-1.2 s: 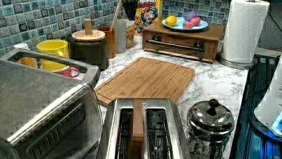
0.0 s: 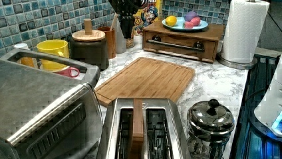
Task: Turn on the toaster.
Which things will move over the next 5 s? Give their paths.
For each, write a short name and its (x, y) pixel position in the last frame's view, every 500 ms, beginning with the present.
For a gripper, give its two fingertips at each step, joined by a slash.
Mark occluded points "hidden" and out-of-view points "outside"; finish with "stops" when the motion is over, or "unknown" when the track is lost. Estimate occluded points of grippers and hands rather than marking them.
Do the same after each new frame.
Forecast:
brown toy toast slice: (137, 132) (137, 132) (137, 132) (137, 132) (137, 132) (137, 132) (137, 133) (135, 136) (133, 142) (131, 143) (129, 144)
black robot gripper: (128, 38)/(128, 34) (133, 49)/(133, 46) (137, 61)/(137, 57) (142, 72)/(142, 69) (144, 82)/(143, 79) (142, 89)/(141, 87) (148, 103)/(147, 100) (146, 107)/(146, 105) (144, 117)/(143, 115) (142, 119)/(142, 116) (141, 120)/(141, 117)

